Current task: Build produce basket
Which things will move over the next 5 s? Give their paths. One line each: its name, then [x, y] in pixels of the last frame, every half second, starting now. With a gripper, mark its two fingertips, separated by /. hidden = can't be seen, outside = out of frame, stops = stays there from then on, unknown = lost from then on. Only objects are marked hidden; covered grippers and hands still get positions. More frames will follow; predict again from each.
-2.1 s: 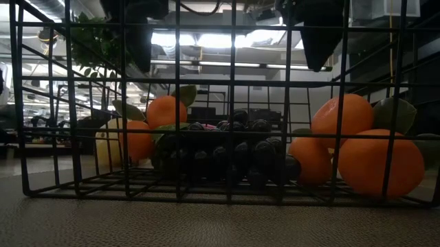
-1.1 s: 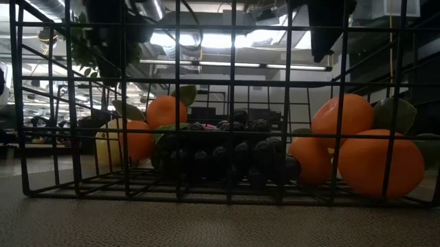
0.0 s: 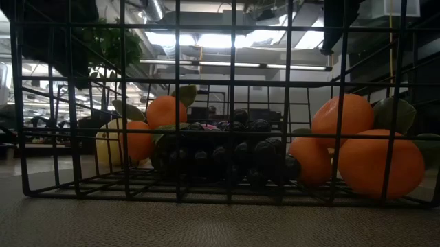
pale yellow round fruit: [118, 143] [118, 143] [122, 143] [132, 144] [132, 144] [122, 143] [48, 141] hidden hidden hidden hidden
left gripper: [74, 88]/[87, 87] [60, 120]/[89, 120] [89, 151]/[113, 143] [93, 151]/[118, 143] [93, 100]/[137, 110] [89, 152]/[124, 144] [55, 119]/[75, 122] [62, 130]/[73, 129] [79, 100]/[87, 99] outside outside
right gripper: [322, 54]/[329, 54] [322, 54]/[329, 54] [322, 54]/[329, 54] [322, 54]/[329, 54] [322, 54]/[329, 54] [322, 54]/[329, 54] [321, 52]/[327, 53] [316, 49]/[321, 50] stops

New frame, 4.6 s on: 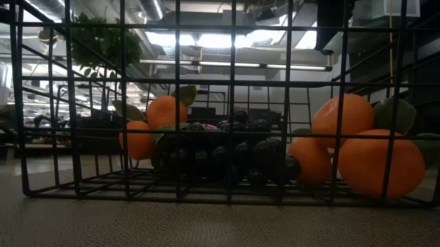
pale yellow round fruit: hidden hidden hidden hidden hidden hidden [1, 138] [0, 118] [91, 23] [198, 19] [276, 131]

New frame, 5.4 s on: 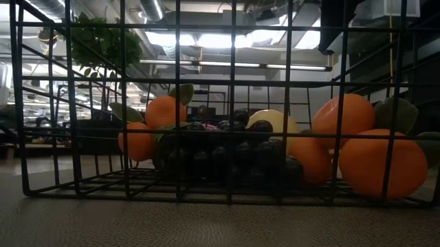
long green pepper: hidden hidden hidden [1, 125] [71, 25] [135, 39] [194, 88] [253, 137] stops

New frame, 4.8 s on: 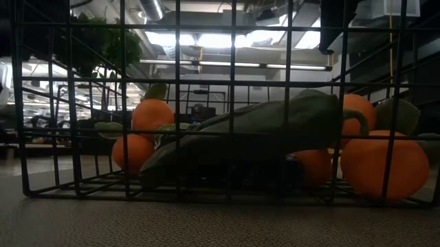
yellow starfruit: [322, 152] [322, 152] [322, 152] [322, 152] [322, 152] [322, 152] [322, 152] hidden [249, 18] [225, 71] [216, 108]
left gripper: [81, 77]/[89, 75] [78, 90]/[87, 88] stops
right gripper: [320, 52]/[326, 54] [320, 52]/[326, 54] [331, 51]/[339, 52] [338, 63]/[355, 63] [319, 95]/[344, 95] [305, 128]/[335, 128] [305, 145]/[327, 145] [287, 112]/[302, 110] outside outside outside

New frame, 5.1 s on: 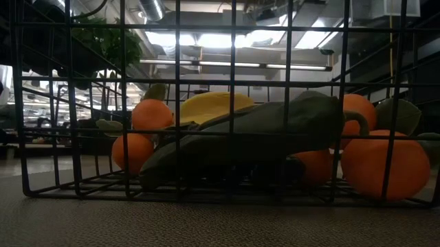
purple eggplant: hidden hidden hidden hidden hidden hidden [212, 33] hidden [213, 104] [204, 109] [198, 112]
right gripper: outside [221, 19]/[251, 17] [210, 86]/[231, 86] [188, 129]/[204, 129] [185, 149]/[200, 149] [187, 152]/[199, 152] [193, 78]/[214, 77] outside outside outside outside

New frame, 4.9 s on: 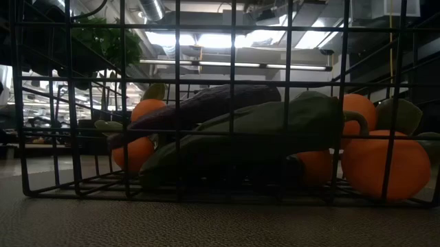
red-orange carrot: hidden hidden hidden hidden hidden hidden [434, 169] hidden hidden [307, 39] [246, 19]
right gripper: outside outside outside outside outside outside outside outside [384, 130]/[401, 128] [300, 42]/[320, 36] [239, 19]/[283, 28]

